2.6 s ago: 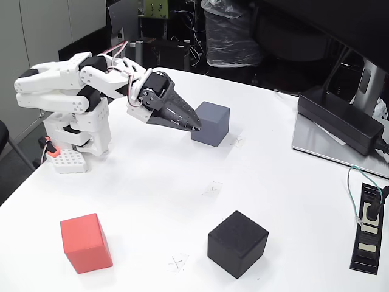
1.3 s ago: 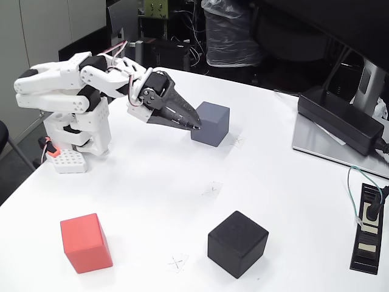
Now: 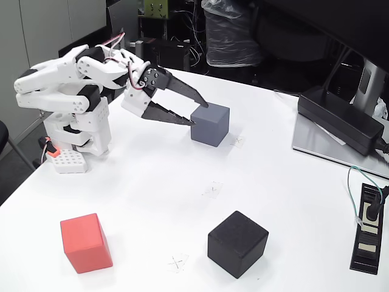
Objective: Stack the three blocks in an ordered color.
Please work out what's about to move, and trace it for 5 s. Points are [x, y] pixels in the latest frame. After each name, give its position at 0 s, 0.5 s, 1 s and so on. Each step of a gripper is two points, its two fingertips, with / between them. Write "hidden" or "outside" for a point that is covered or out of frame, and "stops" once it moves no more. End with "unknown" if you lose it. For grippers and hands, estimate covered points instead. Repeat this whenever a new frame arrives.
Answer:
gray cube: [210, 124] [210, 124] [210, 124] [210, 124] [210, 124] [210, 125] [208, 127] [209, 126] [224, 112] [230, 98] [193, 119]
gripper: [199, 125]/[207, 111] [173, 76]/[195, 37] [156, 83]/[182, 50] [176, 101]/[199, 79] [192, 117]/[210, 96] [208, 126]/[223, 108] [202, 135]/[217, 119] [202, 135]/[216, 123] [213, 118]/[230, 107] [226, 103]/[251, 88] [174, 122]/[211, 105]

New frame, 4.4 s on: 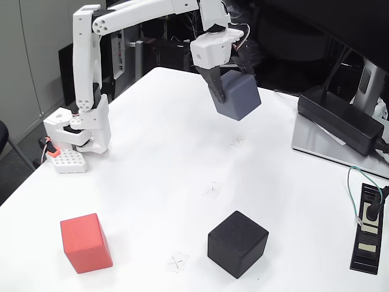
gray cube: [235, 95] [210, 111] [125, 147] [70, 168] [62, 182] [64, 202] [65, 212] [65, 215] stops
gripper: [225, 103]/[248, 89] [191, 120]/[225, 103] [104, 154]/[147, 140] [41, 174]/[84, 164] [42, 189]/[81, 176] [44, 211]/[83, 197] [46, 225]/[84, 212] [46, 226]/[85, 213] [46, 224]/[104, 203] [24, 219]/[95, 203] [127, 171]/[208, 138]

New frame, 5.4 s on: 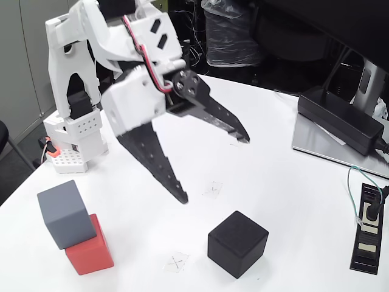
black cube: [238, 244] [238, 244] [238, 243] [239, 243] [234, 237] [206, 213] [178, 189] [129, 154] [56, 148] [45, 164] [49, 177]
gripper: [188, 198]/[250, 158] [201, 257]/[254, 215] [202, 257]/[247, 218] [226, 256]/[264, 217] [231, 265]/[260, 235] [216, 280]/[247, 254] [181, 231]/[220, 206] [104, 160]/[157, 141] [26, 152]/[76, 144] [26, 172]/[72, 163] [25, 200]/[72, 193]

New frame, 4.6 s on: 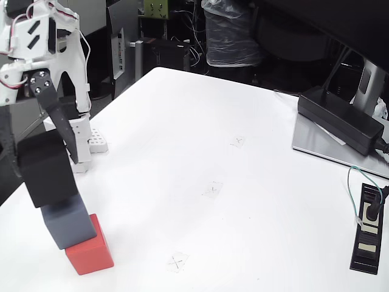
black cube: [46, 168] [50, 180] [53, 191] stops
gripper: [23, 175]/[70, 167] [25, 201]/[71, 194] [24, 201]/[75, 194] [25, 197]/[92, 187] [7, 190]/[75, 184] [3, 129]/[91, 123] [132, 56]/[147, 47] [197, 52]/[199, 50] [196, 97]/[198, 96] [186, 135]/[187, 134] [183, 143]/[184, 142]

